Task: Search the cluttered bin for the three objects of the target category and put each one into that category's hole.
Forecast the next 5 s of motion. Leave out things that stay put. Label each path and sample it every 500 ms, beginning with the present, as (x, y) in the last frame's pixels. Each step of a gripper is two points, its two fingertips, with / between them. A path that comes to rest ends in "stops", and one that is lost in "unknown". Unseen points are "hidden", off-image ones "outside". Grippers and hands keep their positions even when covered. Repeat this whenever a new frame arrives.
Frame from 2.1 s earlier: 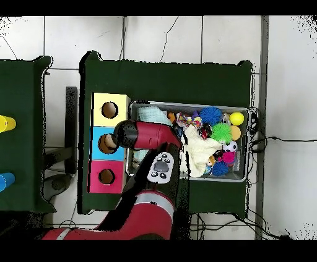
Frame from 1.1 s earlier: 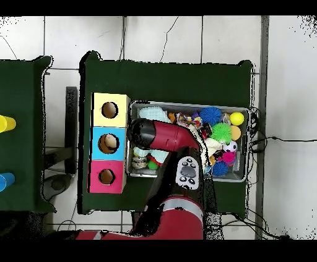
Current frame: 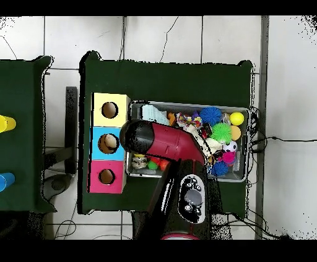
light blue knitted cloth: (151, 132) (146, 131) (134, 132) (121, 131) (109, 127) (107, 122) (108, 115) (112, 110) (116, 109) stops
gripper: (150, 128)/(150, 128) (143, 128)/(143, 128) (129, 130)/(129, 130) (113, 132)/(113, 132) (97, 124)/(97, 124) (97, 115)/(97, 115) (101, 102)/(101, 102) (109, 99)/(109, 99) (116, 97)/(116, 97) (117, 95)/(117, 95) (119, 101)/(119, 101)

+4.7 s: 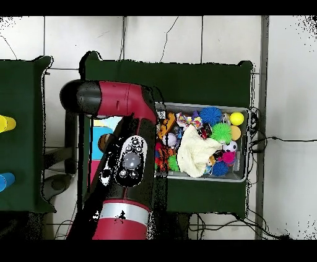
light blue knitted cloth: (116, 109) (115, 111) (113, 113) (111, 114) (110, 114) (110, 113) (111, 113) (113, 112) stops
gripper: (118, 98)/(118, 98) (119, 103)/(119, 103) (113, 105)/(113, 105) (108, 105)/(108, 105) (108, 105)/(108, 105) (108, 105)/(108, 105) (111, 106)/(111, 106) (113, 110)/(113, 110) (115, 107)/(115, 107) stops

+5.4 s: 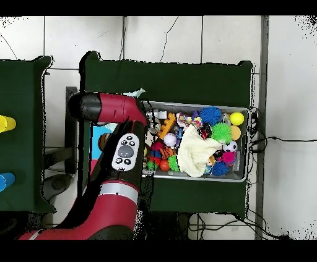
gripper: (115, 106)/(115, 106) (115, 106)/(115, 106) (115, 106)/(115, 106) (115, 106)/(115, 106) (112, 106)/(118, 107) (112, 106)/(118, 107) (112, 107)/(118, 108) (111, 108)/(117, 109) (110, 109)/(117, 110) stops

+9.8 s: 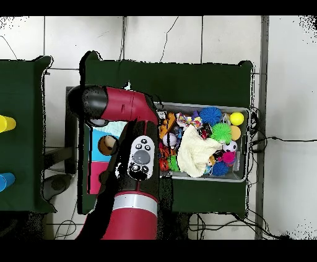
gripper: (107, 110)/(116, 112) (107, 110)/(116, 112) (107, 110)/(116, 112) (109, 110)/(109, 110) (102, 104)/(102, 104) (101, 102)/(101, 102) (102, 102)/(102, 102) (112, 105)/(112, 105) (127, 106)/(127, 106) (141, 112)/(141, 112) (151, 118)/(151, 118)

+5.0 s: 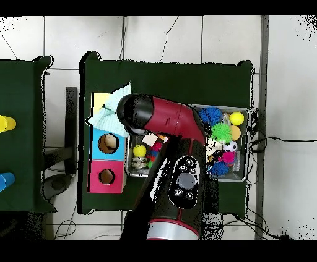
gripper: (151, 118)/(151, 118) (150, 119)/(150, 119) (146, 117)/(146, 117) (141, 112)/(141, 112) (138, 107)/(138, 107) (130, 105)/(140, 108) (121, 105)/(132, 108) (116, 101)/(126, 104) stops

